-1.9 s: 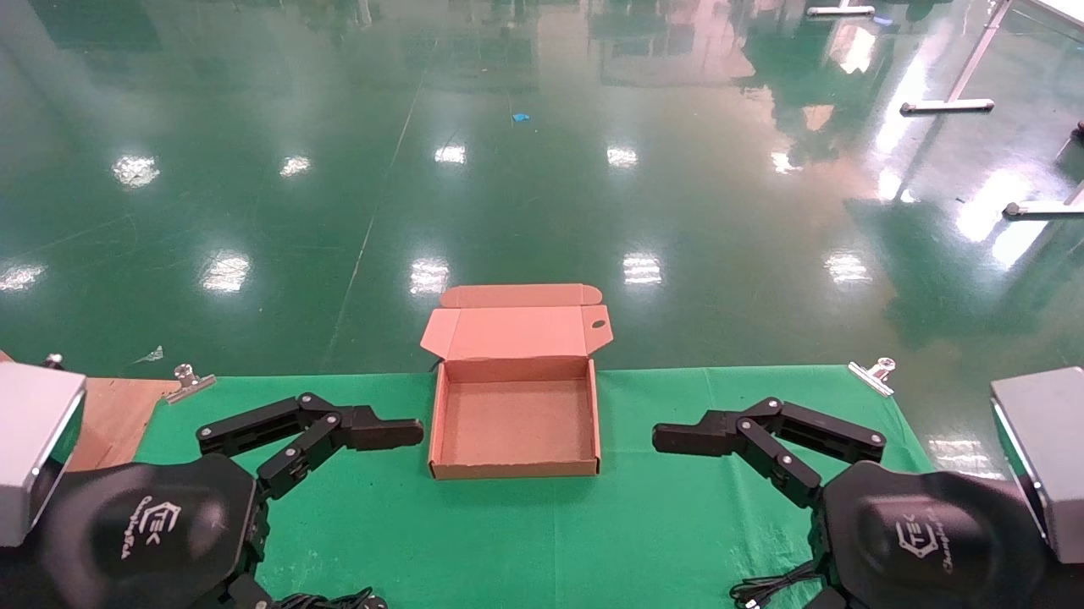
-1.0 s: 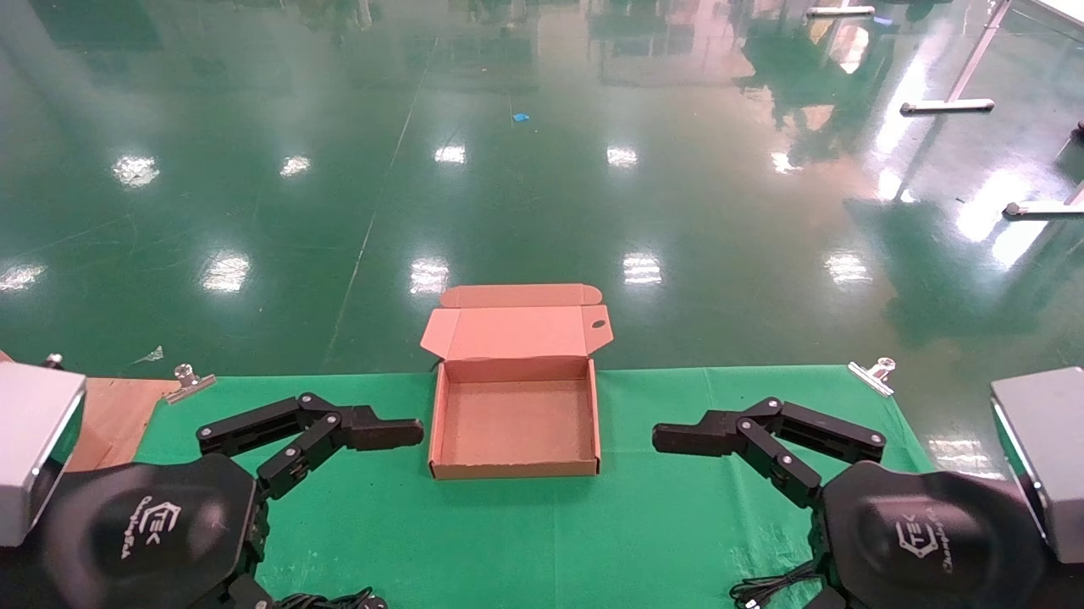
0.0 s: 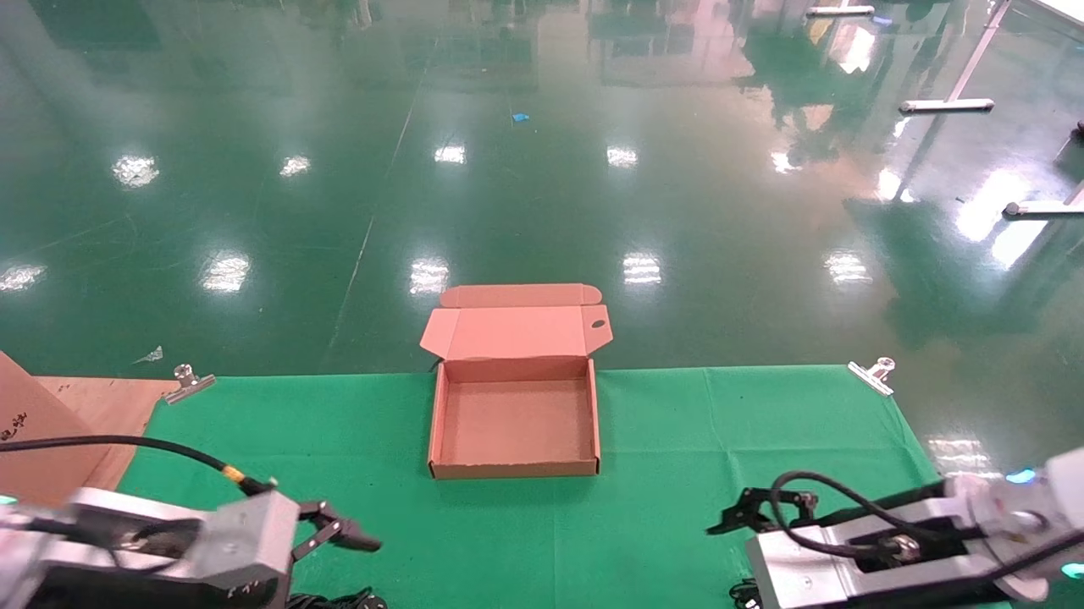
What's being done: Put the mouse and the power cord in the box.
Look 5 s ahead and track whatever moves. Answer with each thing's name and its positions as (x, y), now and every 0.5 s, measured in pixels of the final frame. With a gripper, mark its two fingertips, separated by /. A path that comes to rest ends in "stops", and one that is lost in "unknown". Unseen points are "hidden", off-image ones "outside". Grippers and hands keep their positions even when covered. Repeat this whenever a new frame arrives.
black bundled power cord: (318, 607) (318, 607) (318, 607) (318, 607) (318, 607) (313, 607) (308, 604) (312, 565) (351, 440) (393, 366) (434, 310)
black wired mouse: hidden (918, 589) (918, 589) (918, 589) (918, 589) (918, 589) (915, 586) (876, 558) (750, 468) (663, 391) (596, 332)
robot's left gripper: outside/(384, 564) outside/(323, 588) outside/(307, 585) outside/(313, 583) outside/(309, 596) outside outside (313, 588)/(317, 573) (362, 469)/(367, 454) (418, 393)/(422, 380) (426, 323)/(428, 310)
robot's right gripper: outside/(703, 531) (806, 607)/(769, 534) (805, 606)/(767, 539) (800, 598)/(763, 533) (793, 599)/(757, 540) (786, 594)/(761, 551) (780, 581)/(771, 565) (762, 526)/(760, 520) (708, 417)/(706, 412) (611, 335)/(609, 331) (548, 288)/(547, 284)

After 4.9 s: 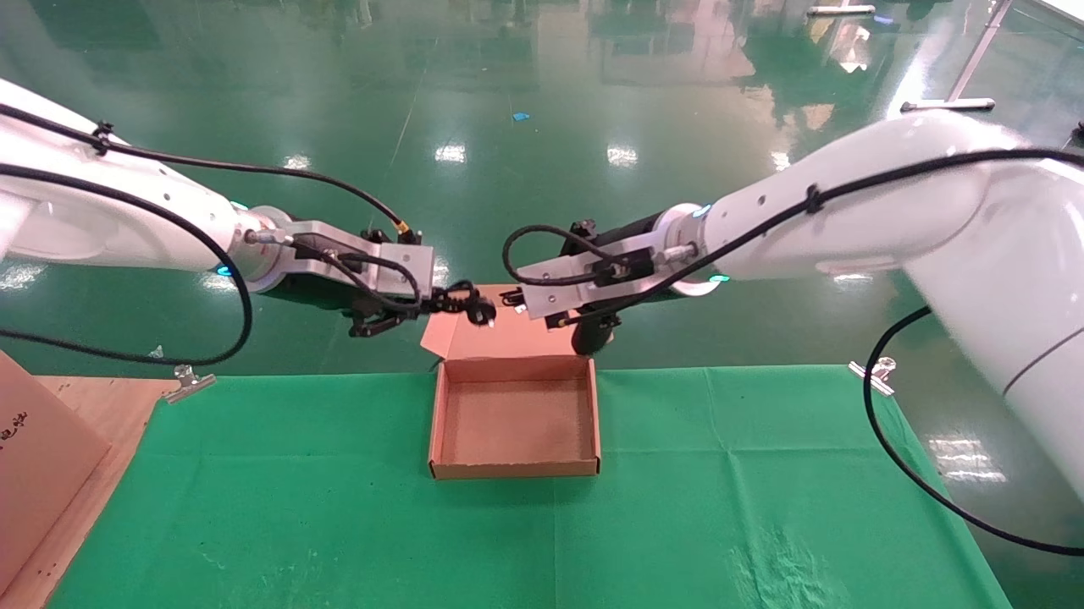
black bundled power cord: (427, 306) (465, 326) (502, 345) (528, 366) (531, 389) (530, 403) stops
black wired mouse: (593, 330) (607, 343) (622, 356) (631, 373) (627, 385) (579, 367) (528, 420) (548, 432) (560, 434) stops
robot's left gripper: (425, 333)/(427, 320) (448, 326)/(449, 314) (493, 346)/(493, 334) (525, 388)/(524, 377) (529, 397)/(528, 379) (507, 365)/(501, 327) (433, 396)/(422, 338) (390, 424)/(378, 363) (389, 444)/(380, 385) (393, 456)/(380, 397) (411, 446)/(390, 389)
robot's right gripper: (554, 294)/(553, 290) (547, 286)/(546, 281) (572, 298)/(571, 293) (578, 319)/(577, 314) (571, 328)/(569, 324) (526, 317)/(525, 312) (469, 365)/(468, 360) (491, 413)/(489, 409) (496, 409)/(494, 402) (499, 417)/(492, 392) (504, 442)/(492, 392)

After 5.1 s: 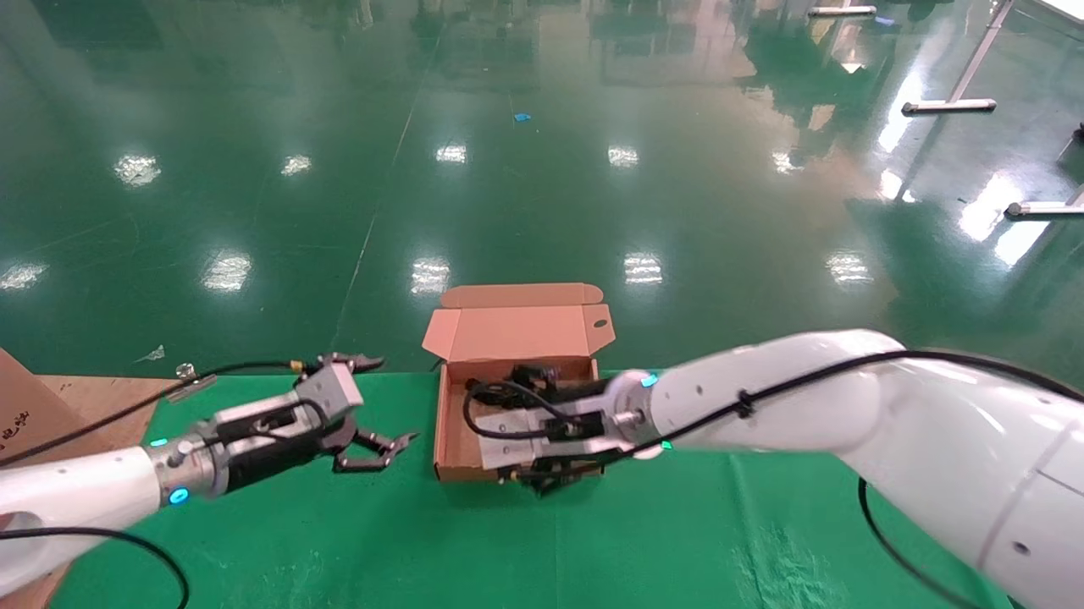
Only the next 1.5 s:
robot's left gripper: (417, 441)/(394, 384) (442, 414)/(410, 354) (446, 408)/(412, 337) (432, 469)/(409, 368)
robot's right gripper: (503, 454)/(493, 399) (486, 511)/(496, 436) (498, 520)/(521, 437) (565, 526)/(589, 423)

